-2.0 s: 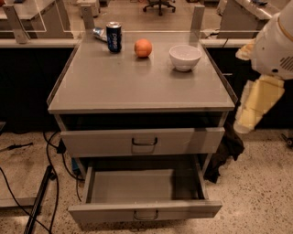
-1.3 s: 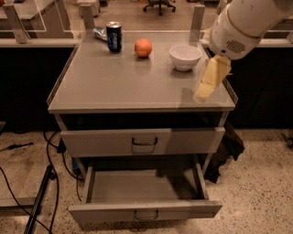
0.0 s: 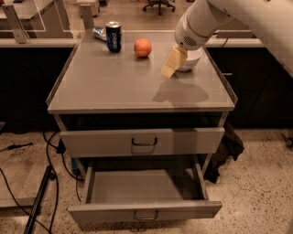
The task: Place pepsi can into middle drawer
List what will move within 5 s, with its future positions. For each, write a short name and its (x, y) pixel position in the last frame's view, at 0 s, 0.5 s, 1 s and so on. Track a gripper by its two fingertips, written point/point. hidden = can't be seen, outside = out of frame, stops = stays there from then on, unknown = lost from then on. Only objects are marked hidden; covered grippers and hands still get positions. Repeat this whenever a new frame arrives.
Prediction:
robot gripper with yellow fingers: (163, 76)/(179, 27) (152, 67)/(172, 21) (139, 57)/(162, 16) (135, 56)/(159, 17) (132, 56)/(156, 18) (127, 56)/(151, 20) (119, 53)/(143, 21) (113, 53)/(137, 22) (109, 53)/(133, 23) (106, 54)/(130, 24) (103, 55)/(127, 25)

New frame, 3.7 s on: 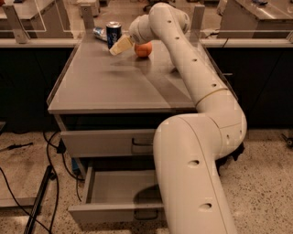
robot gripper with yellow fingers: (111, 53)/(136, 22) (108, 54)/(132, 23) (105, 55)/(129, 24) (102, 55)/(127, 24) (102, 54)/(128, 22) (101, 53)/(129, 21) (100, 53)/(128, 21) (98, 53)/(127, 21) (97, 54)/(126, 23) stops

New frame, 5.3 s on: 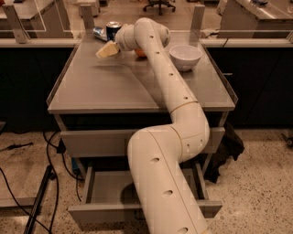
blue Pepsi can: (114, 37) (110, 38) (106, 38) (103, 38) stops
robot gripper with yellow fingers: (97, 56)/(125, 24) (99, 52)/(120, 28) (102, 48)/(115, 31) (103, 45)/(111, 33) (100, 50)/(115, 31) (97, 55)/(122, 27) (95, 57)/(122, 24) (93, 56)/(120, 22) (93, 56)/(119, 19) (93, 55)/(117, 17) (93, 55)/(116, 14)

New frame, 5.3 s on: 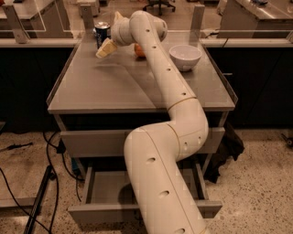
robot gripper with yellow fingers: (98, 56)/(116, 12) (103, 56)/(116, 8) (107, 58)/(111, 5) (109, 60)/(107, 7) (110, 61)/(105, 6) (114, 59)/(97, 7) (119, 55)/(92, 7) (120, 55)/(89, 9) (122, 53)/(84, 13) (123, 48)/(82, 18) (125, 45)/(81, 21)

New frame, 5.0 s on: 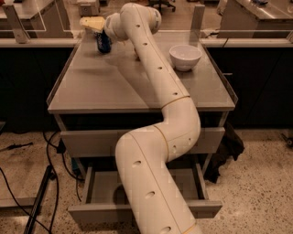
robot gripper with yellow fingers: (125, 45)/(81, 21) (125, 41)/(81, 23) (125, 35)/(81, 29) (124, 31)/(82, 32) (122, 29)/(80, 34) (118, 28)/(79, 35) (115, 28)/(77, 37) (113, 28)/(76, 39) (112, 28)/(76, 40) (111, 28)/(76, 42) (111, 28)/(77, 43)

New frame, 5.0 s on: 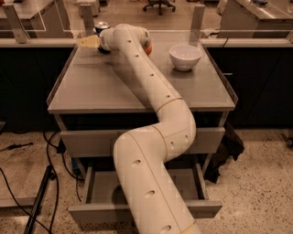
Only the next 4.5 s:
blue Pepsi can: (103, 38) (103, 38) (103, 38) (102, 38) (99, 38) (99, 38) (99, 38) (101, 35) (104, 28) (105, 17)
robot gripper with yellow fingers: (111, 28)/(77, 43) (111, 28)/(78, 43) (111, 28)/(79, 43) (106, 30)/(84, 42) (102, 33)/(88, 41) (101, 34)/(90, 41) (102, 34)/(90, 41) (104, 31)/(92, 37) (107, 24)/(94, 30) (108, 12)/(93, 17)

